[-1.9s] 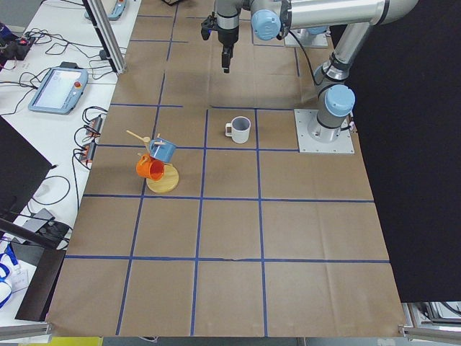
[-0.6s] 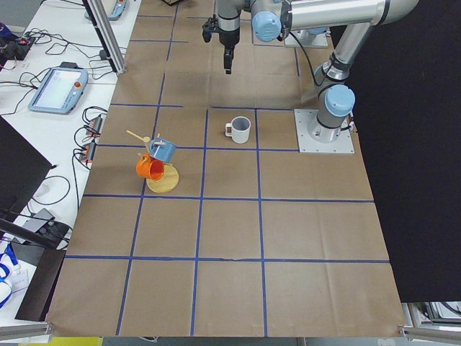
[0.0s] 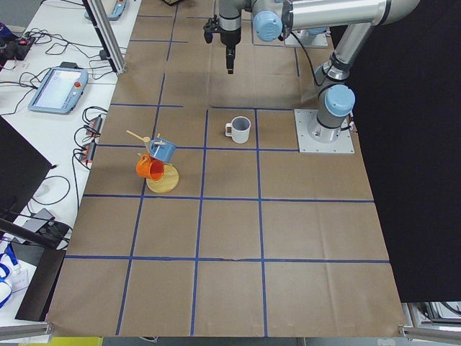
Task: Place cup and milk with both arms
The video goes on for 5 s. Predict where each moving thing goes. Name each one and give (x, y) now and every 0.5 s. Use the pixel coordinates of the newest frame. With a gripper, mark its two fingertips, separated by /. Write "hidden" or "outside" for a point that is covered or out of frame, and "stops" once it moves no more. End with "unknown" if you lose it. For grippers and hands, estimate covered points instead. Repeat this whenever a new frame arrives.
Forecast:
robot's left gripper: (231, 74)/(232, 59) (233, 75)/(234, 60) (233, 76)/(234, 62) (234, 78)/(234, 64) (235, 80)/(236, 66) (237, 90)/(238, 75) (237, 109)/(239, 93) (236, 125)/(239, 109) (235, 134)/(238, 119) (239, 140)/(242, 125) (245, 140)/(246, 133)

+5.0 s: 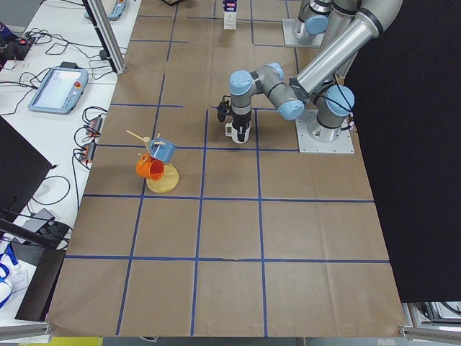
white mug: (239, 130) (237, 125) (230, 112) (215, 91) (202, 79) (189, 68) (185, 68) stops
robot's left gripper: (245, 141)/(245, 132) (245, 137)/(245, 136) (231, 116)/(231, 115) (211, 85)/(211, 84) (197, 73)/(197, 73) (191, 73)/(191, 73) (186, 73)/(186, 72) (186, 74)/(186, 72) (186, 72)/(186, 63) (191, 59)/(192, 46) (208, 46)/(211, 32)

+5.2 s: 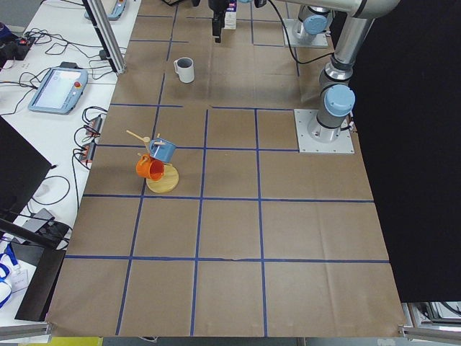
blue and white milk carton: (230, 13) (230, 13) (230, 13) (230, 13) (230, 13) (230, 13) (223, 5) (213, 3) (199, 10) (190, 22) (187, 41)
robot's left gripper: (217, 43)/(221, 29) (238, 41)/(240, 27) (244, 41)/(244, 26) stops
robot's right gripper: outside outside outside outside (231, 4)/outside (231, 5)/outside outside outside outside (182, 19)/(183, 14) (180, 40)/(181, 35)

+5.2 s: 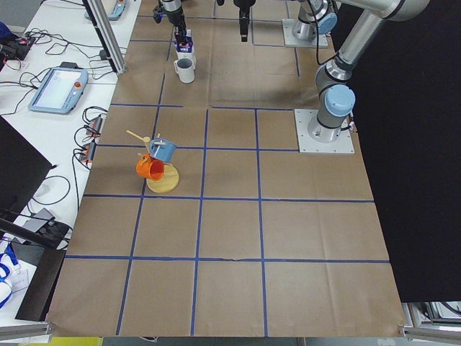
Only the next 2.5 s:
robot's right gripper: (183, 44)/(184, 39) (184, 46)/(186, 36) (183, 35)/(185, 23) (198, 6)/outside outside outside

